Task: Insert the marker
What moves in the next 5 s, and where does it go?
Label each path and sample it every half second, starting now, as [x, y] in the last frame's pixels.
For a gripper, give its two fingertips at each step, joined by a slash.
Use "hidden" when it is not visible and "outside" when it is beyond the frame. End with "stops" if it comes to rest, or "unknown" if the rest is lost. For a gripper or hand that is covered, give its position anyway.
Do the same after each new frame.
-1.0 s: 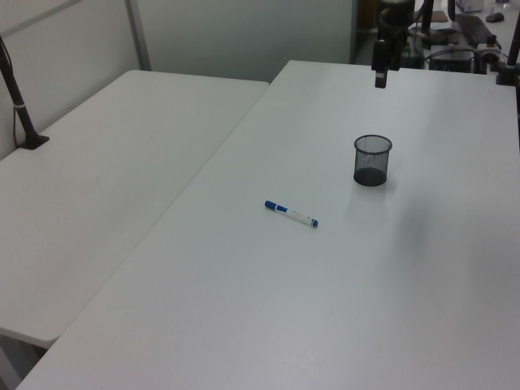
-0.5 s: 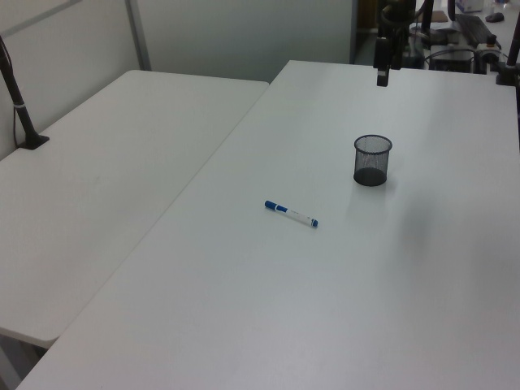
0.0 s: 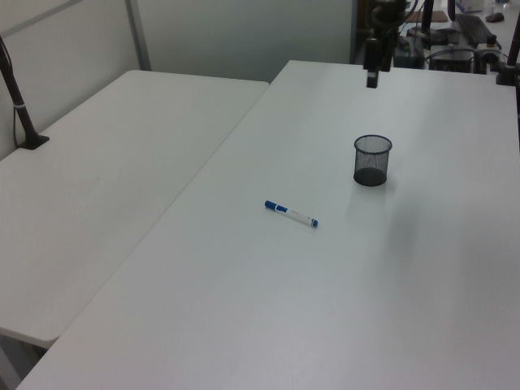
blue and white marker: [291, 214] [291, 214] [291, 214] [291, 214] [291, 214] [294, 211] [295, 195] [296, 141] [336, 114] [358, 113] [359, 122]
gripper: [385, 72]/[372, 87] [338, 104]/[320, 118] [314, 158]/[295, 176] [299, 182]/[283, 197] [288, 194]/[275, 205] [285, 201]/[278, 207] [280, 197]/[277, 200] [284, 128]/[279, 130] [333, 97]/[329, 100] [342, 104]/[339, 107] [344, 112]/[341, 114]

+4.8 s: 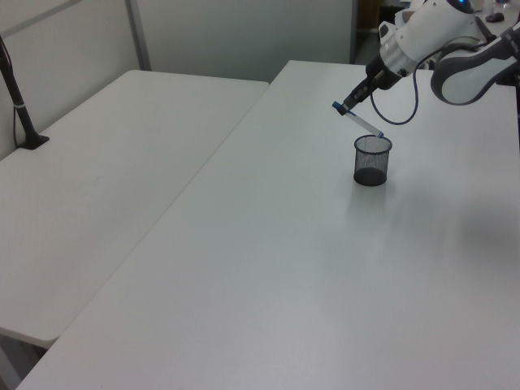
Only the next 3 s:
blue and white marker: [358, 119] [360, 127] [363, 137] [367, 152] stops
gripper: [343, 110]/[341, 112] [345, 119]/[343, 121] [346, 123]/[344, 126] [350, 113]/[340, 123] [344, 97]/[328, 113] [355, 79]/[335, 94] [389, 57]/[377, 74]

